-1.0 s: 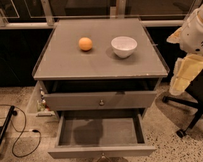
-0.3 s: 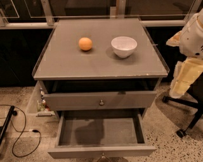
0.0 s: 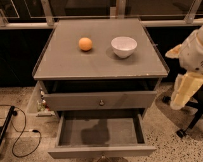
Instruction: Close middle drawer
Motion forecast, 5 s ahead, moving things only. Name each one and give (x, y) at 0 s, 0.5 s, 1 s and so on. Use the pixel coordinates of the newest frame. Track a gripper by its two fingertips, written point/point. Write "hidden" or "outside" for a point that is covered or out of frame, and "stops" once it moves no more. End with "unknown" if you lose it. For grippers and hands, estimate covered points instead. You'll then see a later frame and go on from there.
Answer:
robot gripper: (166, 55)/(174, 108) (162, 88)/(169, 120) (160, 123)/(161, 130) (160, 124)/(161, 130) (155, 133)/(156, 138) (146, 147)/(147, 151) (141, 152)/(142, 154) (140, 151)/(141, 154) (138, 152)/(139, 155) (134, 152)/(135, 155) (131, 151)/(132, 154)

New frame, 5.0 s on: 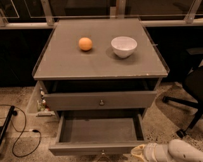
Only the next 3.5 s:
gray wooden drawer with metal knob: (101, 131) (101, 131) (101, 129) (101, 125) (101, 121) (101, 118) (101, 116) (101, 114)
robot gripper: (131, 151)/(132, 154) (131, 151)/(132, 154) (133, 146)/(132, 158) (133, 139)/(131, 155) (126, 131)/(124, 135) (126, 129)/(125, 134) (126, 128)/(125, 132) (126, 127)/(125, 132)

